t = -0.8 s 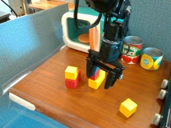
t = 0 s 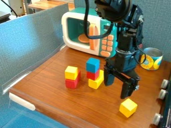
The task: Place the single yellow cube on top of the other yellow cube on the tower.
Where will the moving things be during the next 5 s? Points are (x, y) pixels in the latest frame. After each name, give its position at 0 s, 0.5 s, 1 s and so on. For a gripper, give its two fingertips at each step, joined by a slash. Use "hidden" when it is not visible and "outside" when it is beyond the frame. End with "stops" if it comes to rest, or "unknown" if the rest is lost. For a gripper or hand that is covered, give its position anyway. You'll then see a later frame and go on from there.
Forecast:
yellow cube: (128, 108) (128, 108) (128, 108) (126, 106) (116, 91) (105, 74) (89, 67) (73, 59) (70, 62) (71, 64) (72, 65)
black robot gripper: (108, 85)/(124, 98) (113, 95)/(129, 110) (115, 103)/(131, 117) (116, 106)/(129, 116) (107, 92)/(121, 100) (96, 76)/(109, 82) (80, 70)/(94, 74) (65, 63)/(79, 65) (63, 65)/(75, 67) (64, 67)/(76, 69) (63, 67)/(79, 69)

